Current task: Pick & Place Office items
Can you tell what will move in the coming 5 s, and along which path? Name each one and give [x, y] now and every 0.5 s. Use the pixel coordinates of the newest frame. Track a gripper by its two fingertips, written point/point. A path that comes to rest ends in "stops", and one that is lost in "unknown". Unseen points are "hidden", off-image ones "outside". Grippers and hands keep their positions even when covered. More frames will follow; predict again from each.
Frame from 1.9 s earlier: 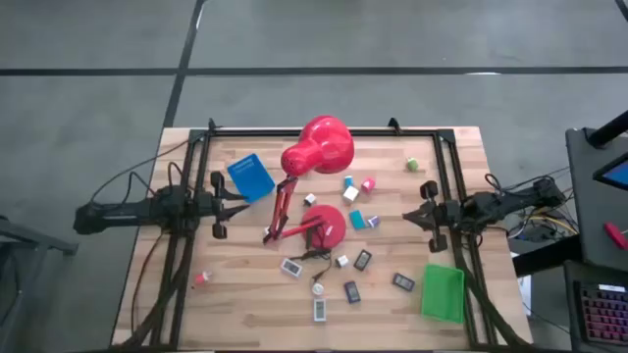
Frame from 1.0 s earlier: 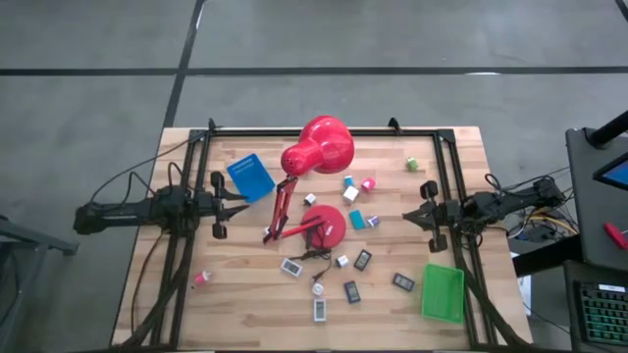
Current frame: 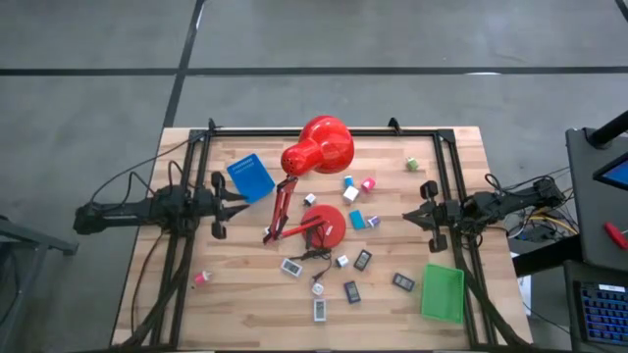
robot's right gripper: [402, 218]/[402, 217] [402, 217]/[402, 217] [403, 217]/[403, 216] [401, 214]/[401, 213] [391, 219]/[392, 207] [378, 230]/[380, 216] [375, 238]/[375, 223] [379, 229]/[379, 215] [375, 231]/[374, 217] [373, 231]/[371, 217] [372, 228]/[371, 221]

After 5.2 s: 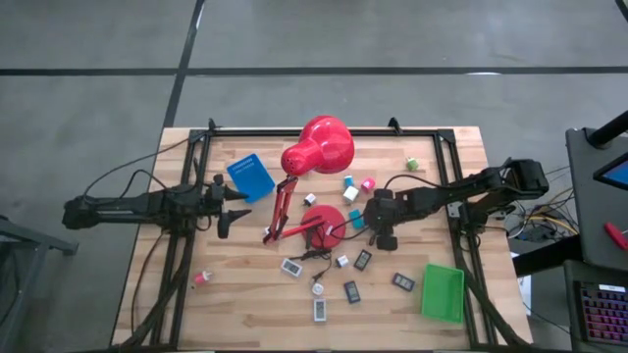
purple and white pencil sharpener: hidden hidden hidden [349, 184] [342, 174] [339, 170] hidden hidden hidden hidden hidden
robot's left gripper: [249, 196]/[251, 210] [250, 192]/[252, 206] [252, 187]/[255, 202] [255, 179]/[259, 194] [264, 167]/[268, 182] [280, 158]/[284, 172] [301, 150]/[302, 164] [305, 155]/[304, 170] [307, 151]/[307, 165] [308, 147]/[309, 162] [310, 145]/[310, 160]
robot's right gripper: [372, 229]/[372, 222] [372, 224]/[373, 217] [368, 210]/[369, 203] [344, 187]/[346, 180] [337, 177]/[338, 169] [336, 173]/[337, 165] [336, 164]/[336, 156] [321, 158]/[320, 151] [311, 156]/[310, 149] stops

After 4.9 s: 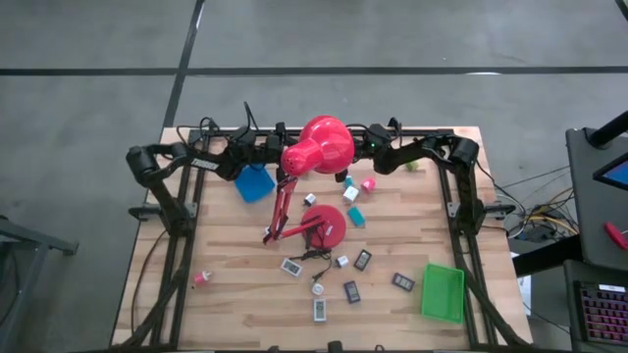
robot's left gripper: [310, 146]/[310, 160] [312, 143]/[313, 157] [313, 145]/[313, 156] [314, 147]/[314, 155] [315, 148]/[315, 155] [316, 146]/[316, 164] [316, 147]/[316, 164] [314, 148]/[314, 165] [310, 136]/[311, 153] [300, 133]/[302, 149] [300, 147]/[300, 162]

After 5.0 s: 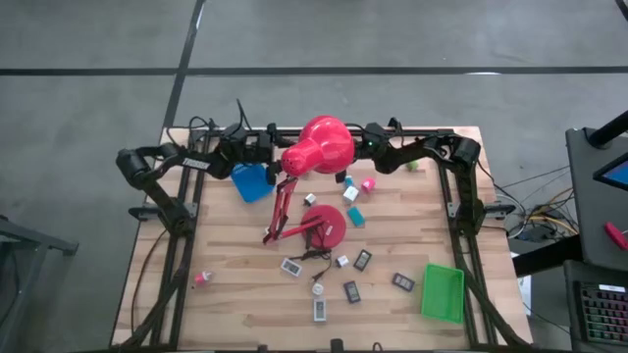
robot's left gripper: [300, 147]/[300, 162] [305, 144]/[307, 160] [310, 145]/[312, 161] [314, 143]/[316, 158] [316, 148]/[317, 156] [316, 148]/[317, 156] [317, 149]/[317, 156] [316, 150]/[316, 158] [313, 151]/[314, 158] [305, 156]/[305, 164] [288, 161]/[289, 169]
robot's right gripper: [308, 156]/[308, 150] [307, 155]/[306, 148] [307, 154]/[306, 148] [307, 155]/[306, 148] [307, 155]/[306, 149] [307, 157]/[306, 150] [308, 160]/[306, 149] [308, 161]/[306, 147] [315, 159]/[315, 144] [331, 169]/[330, 155] [361, 187]/[360, 171]

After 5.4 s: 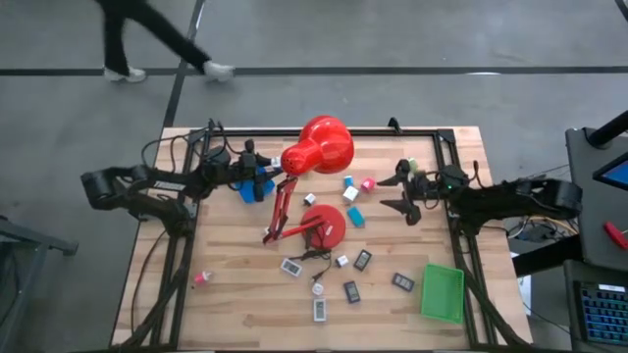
purple and white pencil sharpener: [277, 162] [273, 163] [267, 166] [256, 172] [255, 178] [258, 183] stops
robot's left gripper: [282, 163]/[283, 171] [278, 166]/[281, 172] [263, 166]/[266, 172] [251, 174]/[255, 180] [249, 182]/[252, 187] [248, 186]/[251, 192] [249, 183]/[254, 193] [248, 178]/[254, 189] [247, 179]/[253, 190] [255, 195]/[260, 207] [263, 209]/[266, 222]

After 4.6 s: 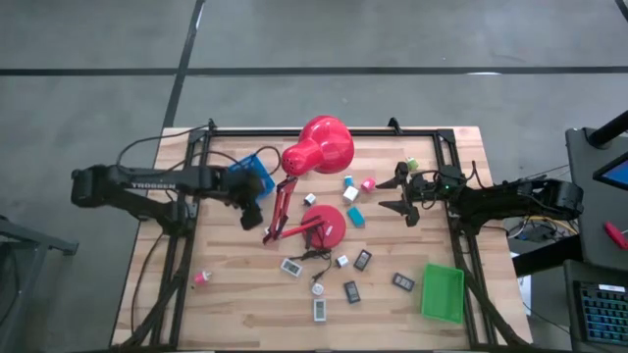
small white pencil sharpener: [270, 230] [270, 230] hidden hidden hidden hidden hidden hidden hidden [271, 208] [271, 206]
robot's left gripper: [256, 198]/[261, 210] [264, 211]/[268, 224] [267, 214]/[270, 227] [269, 225]/[269, 226] [271, 237]/[271, 237] [274, 239]/[274, 239] [273, 232]/[273, 232] [272, 218]/[272, 219] [270, 212]/[270, 212] [268, 202]/[268, 202] [266, 197]/[268, 208]

